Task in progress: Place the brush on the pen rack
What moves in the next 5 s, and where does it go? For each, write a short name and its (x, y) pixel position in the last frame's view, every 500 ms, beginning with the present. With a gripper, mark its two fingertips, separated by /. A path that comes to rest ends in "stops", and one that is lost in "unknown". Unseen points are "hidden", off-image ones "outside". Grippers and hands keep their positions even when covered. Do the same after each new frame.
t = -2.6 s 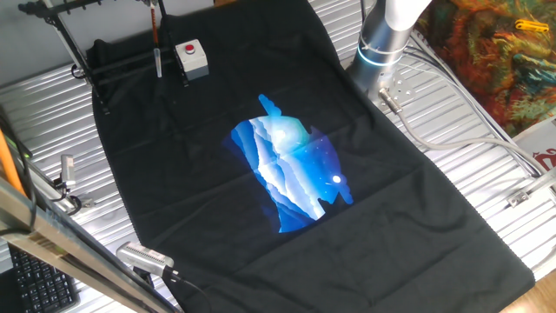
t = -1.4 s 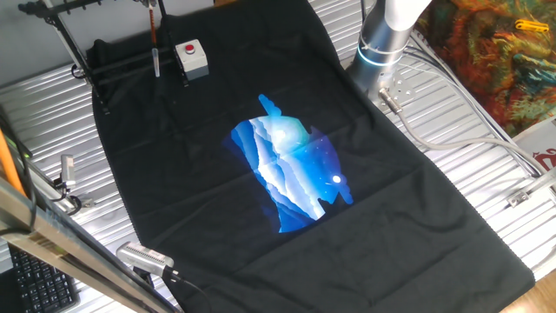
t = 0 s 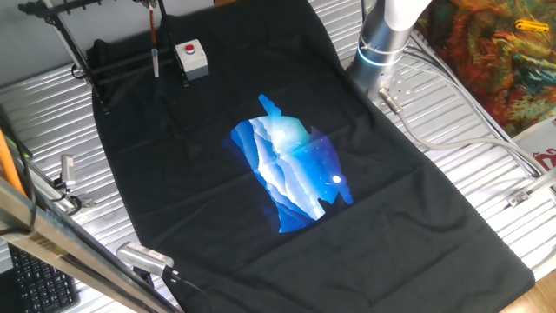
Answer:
gripper: (152, 5)/(150, 6) (152, 6)/(150, 6) (152, 6)/(150, 6) (155, 6)/(147, 7) (158, 5)/(144, 7) (157, 11)/(141, 12) (157, 38)/(141, 38) (171, 80)/(156, 77) (182, 117)/(175, 115) (186, 129)/(179, 127) (187, 129)/(180, 126)

